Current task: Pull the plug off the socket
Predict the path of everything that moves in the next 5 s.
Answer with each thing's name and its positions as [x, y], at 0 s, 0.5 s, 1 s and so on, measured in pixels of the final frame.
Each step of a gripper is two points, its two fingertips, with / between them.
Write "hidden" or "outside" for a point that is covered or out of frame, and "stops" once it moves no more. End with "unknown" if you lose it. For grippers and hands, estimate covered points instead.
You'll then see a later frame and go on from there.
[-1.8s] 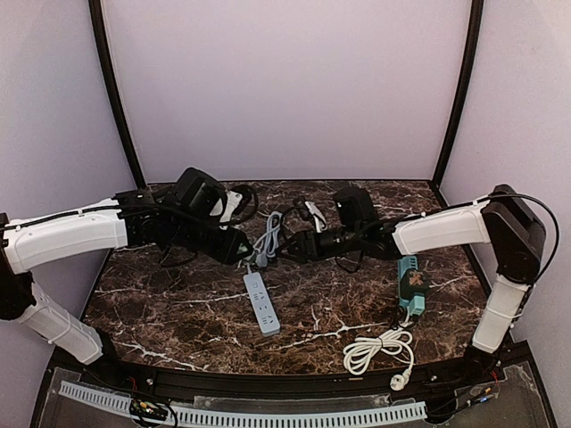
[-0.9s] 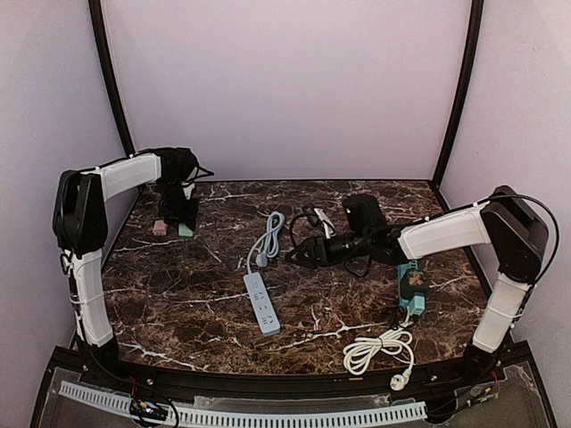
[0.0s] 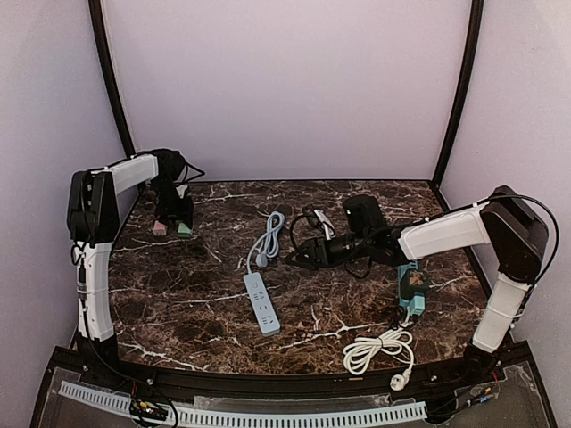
pale blue-grey power strip: [261, 303] [261, 303] [261, 303] [259, 303] [267, 290] [306, 258] [347, 235] [357, 230] stops
coiled white power cord: [379, 351] [379, 351] [379, 351] [379, 351] [379, 351] [379, 351] [379, 351] [379, 351] [379, 351] [378, 350] [338, 330]
small teal plug with black cable: [417, 305] [417, 305] [417, 305] [417, 305] [417, 305] [417, 305] [417, 305] [417, 305] [417, 305] [417, 305] [386, 302]
dark green cube adapter: [415, 284] [415, 284] [415, 284] [415, 284] [415, 284] [415, 284] [415, 284] [415, 284] [415, 284] [415, 284] [399, 285]
robot's left gripper: [176, 228]/[191, 228] [174, 215]/[199, 215] [178, 187]/[211, 189] [170, 201]/[202, 200] [171, 203]/[203, 201] [172, 207]/[204, 204] [183, 209]/[214, 208] [273, 254]/[298, 273] [350, 328]/[360, 352] [354, 343]/[358, 352] [312, 324]/[313, 327]
robot's right gripper: [287, 260]/[297, 259] [288, 261]/[298, 259] [264, 281]/[280, 273] [249, 310]/[267, 298] [256, 294]/[270, 287] [303, 255]/[316, 251] [347, 231]/[367, 228] [355, 209]/[384, 205] [363, 214]/[392, 210] [363, 216]/[392, 212] [362, 221]/[391, 217]

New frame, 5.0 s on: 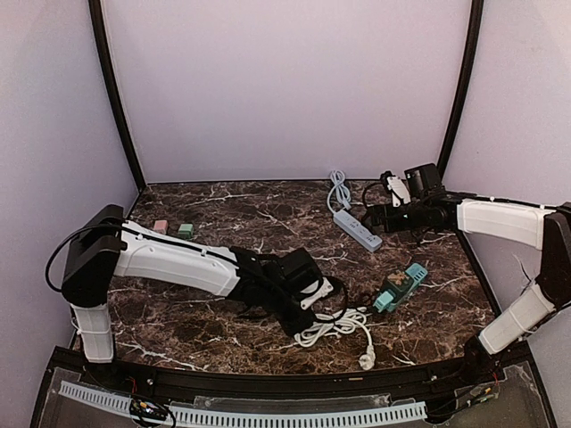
teal power strip: [403, 287] [362, 279] [336, 271] [331, 269] [331, 270] [330, 276] [331, 280] [331, 279] [337, 282] stops
coiled white power cord: [335, 328] [283, 297] [255, 284] [250, 283] [250, 284] [249, 284] [249, 285] [249, 285] [249, 288] stops
small teal plug with black cable: [384, 301] [326, 276] [297, 263] [292, 261] [291, 261] [289, 262] [290, 264] [291, 266] [297, 273] [300, 278] [301, 278]
dark green cube adapter: [398, 285] [347, 270] [318, 259] [313, 257] [313, 258] [312, 262] [312, 265] [312, 265] [318, 272] stops
robot's left gripper: [307, 321]/[308, 323] [253, 295]/[254, 296] [218, 278]/[226, 284] [217, 255]/[239, 272] [231, 251]/[253, 266] [250, 255]/[263, 276] [283, 253]/[286, 277] [290, 259]/[289, 278] [296, 269]/[296, 280] [300, 275]/[301, 287] [300, 276]/[302, 287]
robot's right gripper: [362, 221]/[390, 218] [358, 232]/[385, 228] [348, 251]/[370, 249] [343, 240]/[362, 236] [331, 253]/[343, 251] [326, 269]/[336, 267] [329, 265]/[344, 260] [331, 260]/[346, 256] [332, 263]/[347, 259] [323, 260]/[337, 259] [316, 270]/[330, 270]

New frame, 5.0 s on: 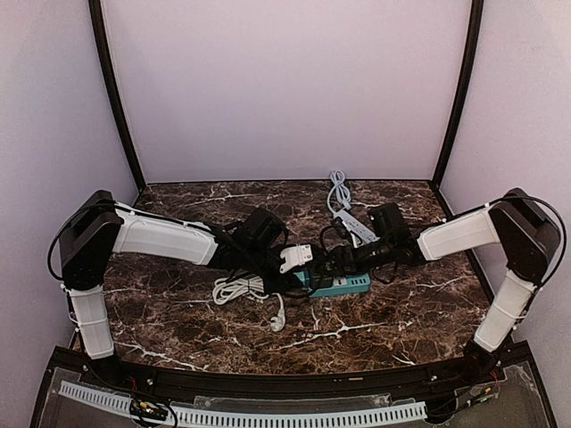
teal power strip: [339, 284] [334, 281] [329, 279] [326, 280] stops
coiled white power cord: [248, 290] [245, 291] [243, 291] [239, 293] [235, 295] [234, 295] [238, 295] stops
small teal plug with black cable: [301, 278] [297, 276] [293, 276] [290, 279] [287, 282] [287, 282] [293, 281] [296, 280] stops
dark green cube adapter: [321, 274] [318, 271] [313, 270] [309, 272] [306, 274] [306, 273] [311, 272] [314, 272] stops
robot's left gripper: [300, 276]/[302, 287] [296, 275]/[298, 284] [293, 276]/[295, 284] [292, 278]/[296, 285] [286, 280]/[290, 287] [284, 282]/[287, 290] [292, 280]/[296, 288] stops
robot's right gripper: [316, 270]/[329, 270] [314, 267]/[326, 267] [312, 265]/[322, 264] [310, 263]/[319, 263] [307, 266]/[316, 265] [306, 267]/[318, 266] [305, 274]/[321, 271] [310, 283]/[326, 275] [305, 276]/[323, 262] [302, 277]/[322, 264] [309, 272]/[326, 263]

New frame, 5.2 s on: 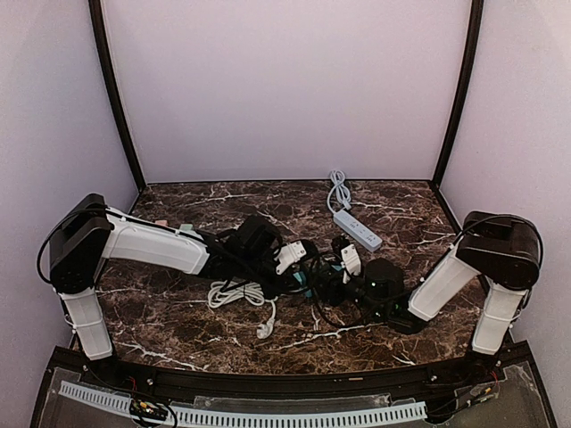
teal power strip: [325, 279] [322, 279] [320, 279] [319, 278] [323, 274] [332, 271] [335, 269] stops
coiled white power cord: [241, 295] [238, 296] [235, 297] [233, 297] [236, 297] [246, 295] [252, 292] stops
small teal plug with black cable: [298, 278] [294, 278] [290, 278] [287, 277] [280, 277] [263, 268] [229, 233] hidden hidden hidden [179, 257]
dark green cube adapter: [316, 270] [313, 270] [310, 270] [309, 269] [312, 267] [320, 265] [323, 262] stops
robot's left gripper: [295, 279]/[298, 287] [290, 280]/[294, 288] [288, 280]/[292, 287] [283, 275]/[286, 283] [280, 279]/[284, 287] [259, 271]/[264, 278] [214, 223]/[221, 226] [173, 232]/[181, 233] [166, 251]/[177, 251] [164, 253]/[183, 252] [160, 234]/[190, 231]
robot's right gripper: [309, 273]/[326, 264] [304, 273]/[321, 264] [302, 271]/[320, 263] [300, 271]/[318, 263] [302, 267]/[320, 261] [311, 259]/[331, 255] [313, 258]/[333, 254] [314, 259]/[333, 254] [316, 259]/[335, 255] stops

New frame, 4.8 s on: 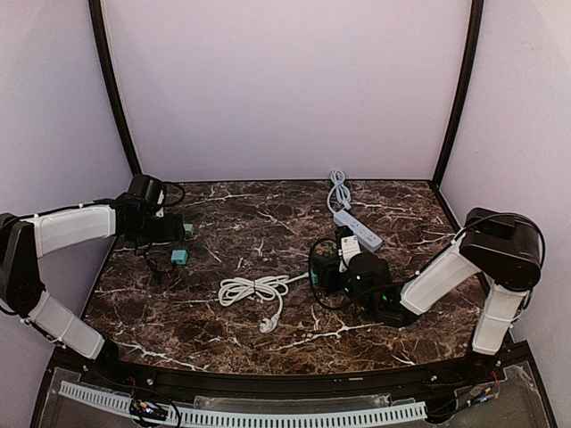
teal power strip: [336, 269] [337, 269] [339, 268] [339, 267] [338, 268] [338, 269] [326, 276] [320, 289] [319, 292] [319, 292] [314, 309]
coiled white power cord: [254, 292] [255, 292] [255, 292] [255, 292] [255, 292] [254, 292] [239, 293] [231, 297] [229, 298] [229, 298] [223, 300]
dark green cube adapter: [325, 259] [323, 260] [323, 260] [323, 259] [322, 260] [322, 260] [310, 266] [304, 277] [303, 279] [303, 279] [295, 294]
robot's left gripper: [157, 235]/[183, 232] [176, 236]/[207, 236] [226, 248]/[251, 257] [284, 241]/[300, 266] [315, 244]/[325, 273] [320, 250]/[327, 270] [306, 260]/[312, 278] [299, 274]/[305, 292] [299, 273]/[306, 292] [300, 273]/[306, 292] [297, 287]/[299, 306]
robot's right gripper: [316, 259]/[335, 255] [311, 258]/[343, 250] [316, 240]/[348, 234] [344, 237]/[367, 236] [350, 244]/[370, 245] [350, 247]/[370, 248] [349, 255]/[359, 257] [329, 273]/[332, 274] [322, 281]/[326, 284] [320, 279]/[325, 281] [327, 273]/[340, 269]

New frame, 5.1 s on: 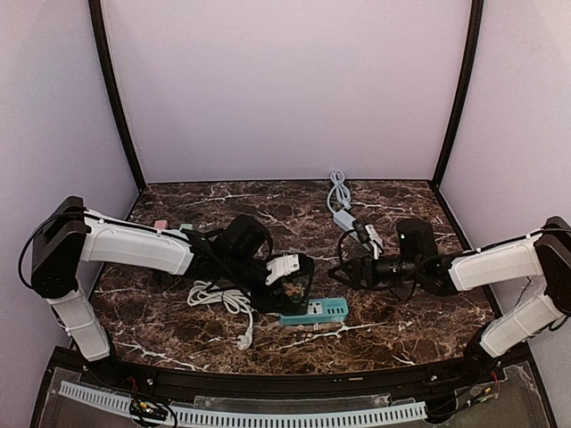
dark green cube adapter: [294, 297] [285, 302] [264, 279] [233, 243] [205, 247] [208, 252] [214, 251] [218, 249] stops
robot's left gripper: [294, 289]/[296, 309] [284, 298]/[283, 319] [283, 268]/[287, 289] [225, 233]/[242, 239] [186, 242]/[206, 242] [204, 250]/[222, 251] [208, 249]/[226, 249] [206, 247]/[234, 247] [200, 217]/[231, 217] [183, 181]/[213, 176] [189, 181]/[216, 176]
robot's right gripper: [329, 274]/[342, 268] [321, 321]/[332, 303] [321, 317]/[334, 297] [314, 308]/[327, 289] [309, 317]/[321, 297] [308, 318]/[321, 297] [309, 319]/[323, 296] [310, 318]/[324, 295] [307, 318]/[323, 291] [296, 336]/[308, 303] [294, 331]/[304, 305]

